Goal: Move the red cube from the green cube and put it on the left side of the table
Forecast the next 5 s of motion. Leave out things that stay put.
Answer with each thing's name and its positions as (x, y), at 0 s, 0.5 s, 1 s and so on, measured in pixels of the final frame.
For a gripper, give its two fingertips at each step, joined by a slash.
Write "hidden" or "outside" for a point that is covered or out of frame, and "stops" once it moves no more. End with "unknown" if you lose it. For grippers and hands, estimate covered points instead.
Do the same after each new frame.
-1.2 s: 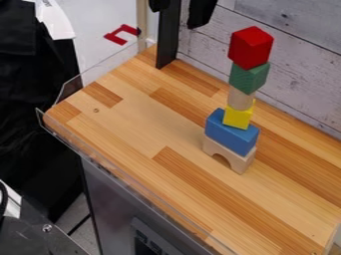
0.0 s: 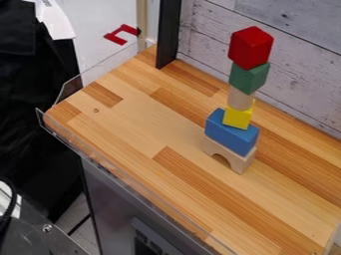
red cube: (251, 47) (251, 47) (251, 47) (251, 47) (250, 46) (246, 32) (185, 8) (146, 32) (142, 73) (141, 89) (140, 90)
black robot gripper: outside (232, 0)/(267, 8) (232, 9)/(269, 26) (230, 23)/(267, 46) (232, 34)/(264, 52) (230, 30)/(258, 43) (171, 7)/(196, 15) (133, 31)/(156, 39) (130, 71)/(152, 80) (128, 73)/(151, 83) (123, 50)/(150, 63)

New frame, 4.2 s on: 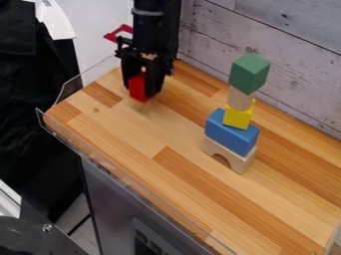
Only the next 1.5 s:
black robot gripper: (131, 86)/(151, 95) (126, 64)/(151, 75) (121, 41)/(150, 54) (117, 18)/(149, 34)

